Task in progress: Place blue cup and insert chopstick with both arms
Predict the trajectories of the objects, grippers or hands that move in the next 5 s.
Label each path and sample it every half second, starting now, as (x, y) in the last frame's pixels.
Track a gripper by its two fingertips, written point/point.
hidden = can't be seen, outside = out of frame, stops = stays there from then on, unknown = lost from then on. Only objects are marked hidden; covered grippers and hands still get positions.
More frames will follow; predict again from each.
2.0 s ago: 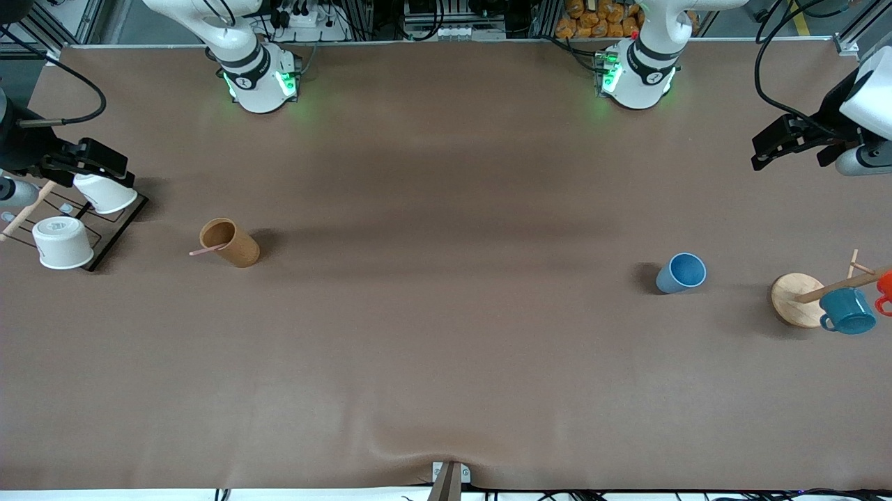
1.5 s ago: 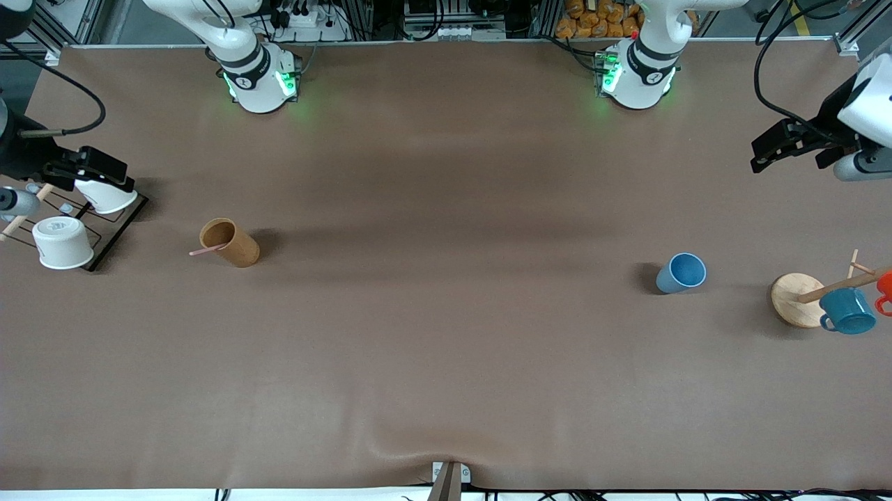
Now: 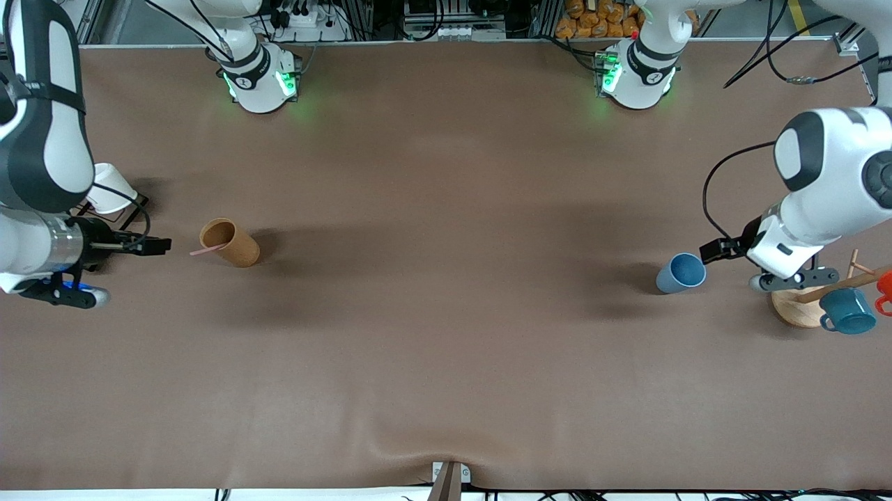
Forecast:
blue cup: (682, 273) (682, 273) (678, 273) (663, 272) (630, 266) (539, 239) (483, 225) (467, 224) (458, 225) (450, 226) (451, 226)
pink chopstick: (215, 248) (215, 248) (215, 248) (215, 248) (215, 248) (217, 244) (203, 220) (230, 217) (264, 220) (303, 221) (360, 217)
robot's left gripper: (705, 261)/(749, 256) (694, 276)/(735, 273) (689, 273)/(725, 271) (695, 275)/(701, 275) (648, 268)/(650, 268) (553, 239)/(556, 239) (495, 221)/(497, 221) (470, 223)/(472, 222) (460, 231)/(479, 226) (473, 240)/(512, 226) (525, 262)/(567, 245)
robot's right gripper: (130, 237)/(167, 243) (150, 246)/(180, 252) (173, 250)/(194, 256) (188, 255)/(201, 259) (194, 254)/(201, 256) (194, 251)/(197, 252) (176, 227)/(180, 228) (167, 207)/(172, 208) (198, 204)/(203, 205) (282, 210)/(287, 212) (370, 197)/(373, 200)

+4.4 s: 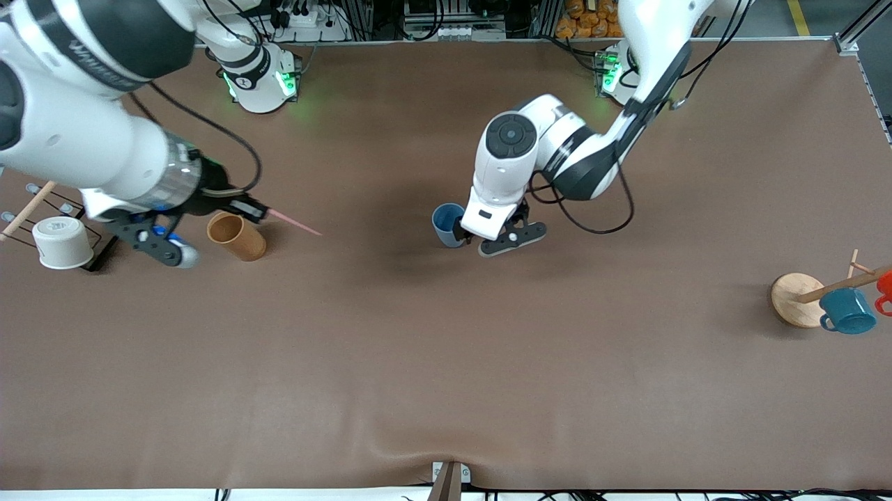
pink chopstick: (291, 221) (349, 218) (406, 215) (443, 213) (444, 218) (436, 223) stops
robot's left gripper: (469, 240)/(507, 227) (512, 258)/(554, 242) (568, 266)/(613, 250) (626, 259)/(675, 247) (680, 240)/(733, 232) (759, 221)/(815, 215) (767, 202)/(823, 197) (759, 186)/(816, 182) stops
robot's right gripper: (263, 209)/(267, 212) (354, 201)/(357, 204) (414, 190)/(418, 193) (424, 193)/(427, 196) (432, 195)/(439, 201) (394, 194)/(421, 224) (299, 192)/(333, 227) (194, 197)/(235, 223) (84, 188)/(140, 193) (47, 157)/(107, 157) (38, 156)/(100, 154)

